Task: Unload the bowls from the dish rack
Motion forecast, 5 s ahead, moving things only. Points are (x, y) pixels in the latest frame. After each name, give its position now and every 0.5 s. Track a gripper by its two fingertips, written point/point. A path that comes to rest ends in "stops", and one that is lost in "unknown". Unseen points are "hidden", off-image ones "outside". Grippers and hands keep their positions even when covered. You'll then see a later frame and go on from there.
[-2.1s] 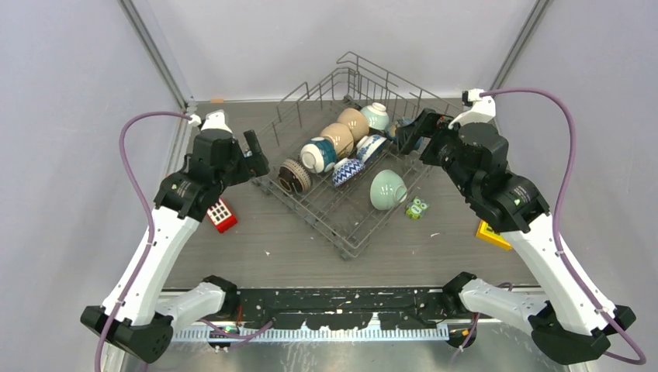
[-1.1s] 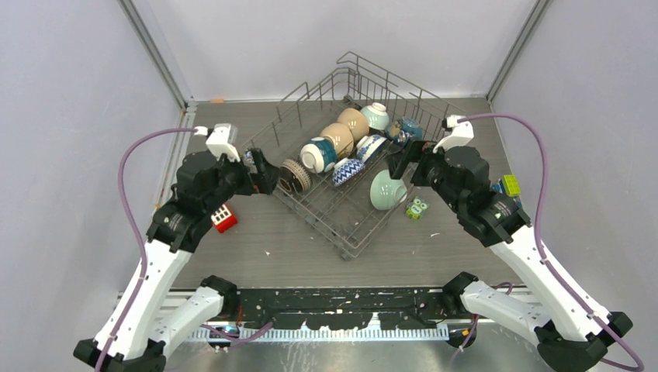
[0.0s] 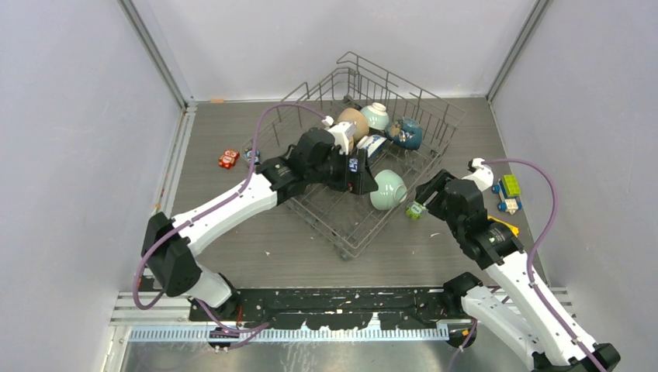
light green bowl: (388, 190) (388, 190) (388, 190) (388, 190) (389, 187) (388, 183) (387, 180) (387, 180) (387, 180) (396, 183) (407, 187)
blue zigzag bowl: (347, 171) hidden (347, 171) (347, 171) (347, 169) (347, 166) (347, 164) (347, 164) (347, 164) (352, 171) (359, 179)
robot's left gripper: (353, 182)/(377, 187) (357, 176)/(380, 185) (361, 183)/(381, 191) (360, 184)/(379, 192) (349, 185)/(368, 194) (339, 188)/(359, 197) (337, 187)/(357, 196) (326, 192)/(347, 200) (322, 193)/(343, 200) (347, 190)/(367, 195) (364, 187)/(388, 189)
robot's right gripper: (419, 188)/(437, 199) (411, 186)/(424, 196) (413, 184)/(419, 188) (418, 180)/(420, 181) (418, 178)/(419, 178) (416, 171)/(417, 171) (403, 169)/(426, 175) (388, 190)/(412, 199) (386, 200)/(393, 203) (403, 205)/(404, 205) (411, 208)/(429, 213)

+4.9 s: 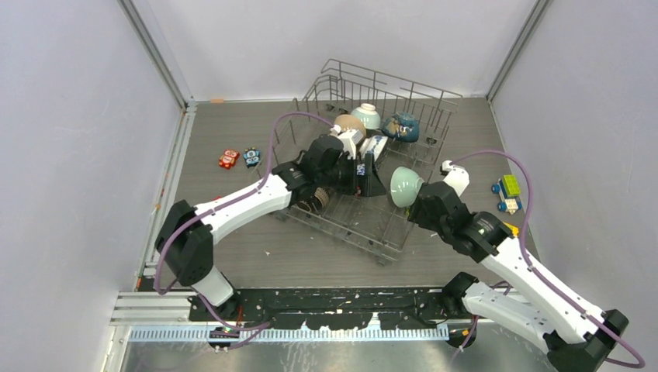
light green bowl: (407, 187) (407, 187) (407, 187) (407, 187) (407, 187) (411, 186) (412, 185) (413, 184) (414, 184) (414, 181) (413, 173)
robot's left gripper: (362, 188)/(385, 191) (377, 178)/(400, 177) (387, 180)/(403, 178) (386, 182)/(400, 179) (392, 181)/(403, 178) (400, 179)/(407, 177) (406, 184)/(412, 182) (412, 186)/(415, 184) (415, 185)/(416, 185) (414, 182)/(414, 181) (412, 172)/(412, 172)
robot's right gripper: (412, 209)/(426, 213) (417, 197)/(438, 204) (411, 197)/(430, 203) (408, 197)/(426, 202) (407, 196)/(426, 201) (408, 197)/(426, 202) (408, 198)/(427, 202) (409, 198)/(427, 203) (410, 199)/(429, 203) (419, 192)/(441, 196) (423, 192)/(445, 195)

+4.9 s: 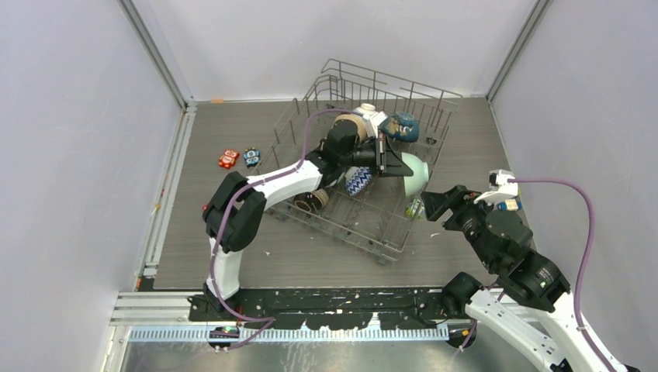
light green bowl: (413, 174) (408, 171) (353, 160) (316, 195) (306, 213) (305, 218) (310, 217) (316, 217) (360, 197) (362, 186) (358, 183)
robot's left gripper: (412, 173)/(412, 173) (405, 172)/(406, 172) (351, 181)/(352, 183) (307, 224)/(307, 225) (294, 234)/(293, 235) (292, 235)/(291, 237) (292, 236)/(291, 237) (300, 212)/(291, 241) (306, 190)/(324, 230) (316, 176)/(351, 181) (312, 190)/(343, 184)
robot's right gripper: (422, 192)/(445, 196) (437, 179)/(461, 182) (401, 150)/(424, 147) (354, 165)/(376, 158) (332, 194)/(353, 181) (325, 202)/(340, 191) (324, 205)/(331, 200) (328, 202)/(329, 202) (384, 186)/(385, 186) (383, 180)/(384, 180) (382, 177)/(383, 177)

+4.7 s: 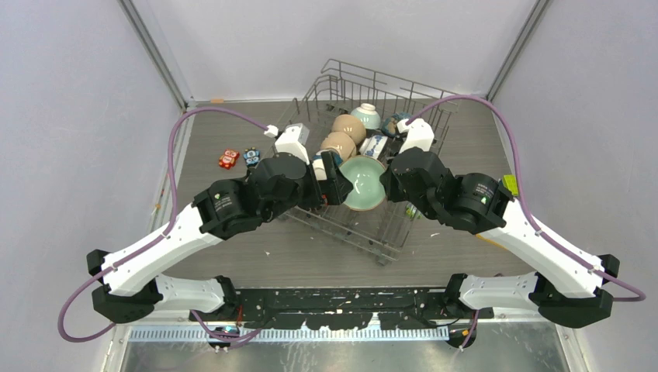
light green bowl: (362, 183) (356, 184) (352, 184) (351, 185) (344, 184) (291, 148) (231, 120) (225, 120) (226, 123) (228, 127) (229, 128)
robot's left gripper: (317, 185)/(351, 183) (315, 187)/(337, 182) (322, 183)/(331, 181) (329, 183)/(331, 183) (327, 187)/(328, 187) (262, 146)/(263, 145) (214, 132)/(214, 131) (214, 133)/(215, 132) (216, 135)/(217, 134) (218, 138)/(219, 138) (219, 141)/(220, 140)
robot's right gripper: (385, 177)/(385, 177) (379, 179)/(380, 179) (374, 180)/(375, 180) (374, 181)/(374, 181) (355, 178)/(383, 177) (408, 179)/(438, 176) (400, 205)/(429, 200) (404, 203)/(432, 199) (409, 195)/(438, 193) stops

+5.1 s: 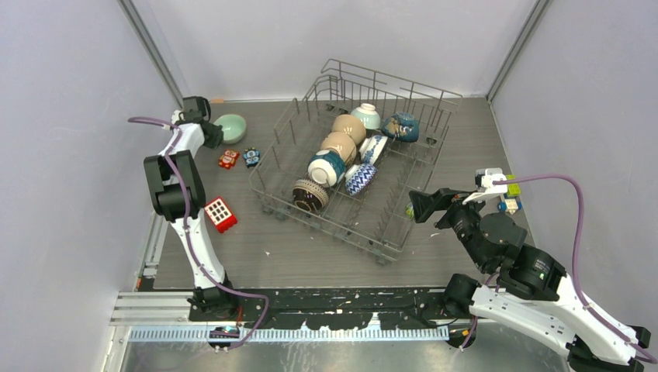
robot's left gripper: (219, 141)/(220, 139) (212, 137)/(220, 116) (212, 105)/(232, 81) (253, 178)/(280, 170) (255, 203)/(280, 195) (258, 209)/(281, 201) stops
robot's right gripper: (410, 191)/(441, 189) (413, 190)/(444, 187) (412, 175)/(446, 172) (353, 178)/(381, 174) (357, 169)/(374, 177) (359, 167)/(374, 178) (360, 169)/(375, 180) (361, 172)/(373, 181) (361, 174)/(370, 181) (363, 171)/(377, 181) (363, 159)/(377, 167)

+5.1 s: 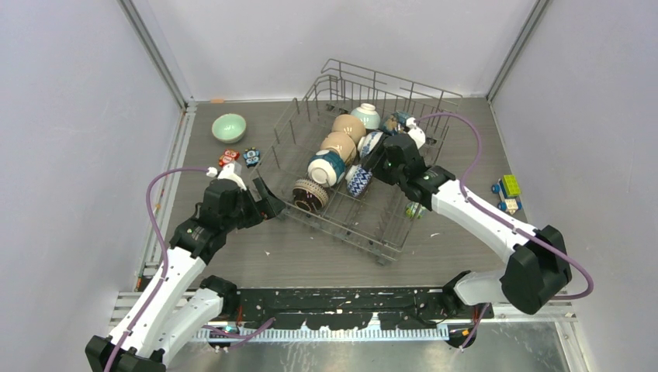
robot's left gripper: (260, 213)/(283, 203) (260, 213)/(283, 203) (260, 213)/(283, 203) (260, 213)/(283, 203) (260, 213)/(283, 203) (260, 213)/(283, 204) (260, 216)/(283, 206) (259, 216)/(283, 206) (258, 217)/(281, 206) (257, 216)/(280, 205) (249, 198)/(273, 189)
robot's right gripper: (363, 161)/(377, 168) (363, 165)/(376, 173) (361, 165)/(374, 173) (360, 169)/(370, 176) (360, 169)/(367, 174) (361, 170)/(366, 173) (362, 170)/(366, 173) (363, 171)/(363, 171) (361, 172)/(361, 172) (358, 163)/(358, 163) (361, 149)/(361, 149)

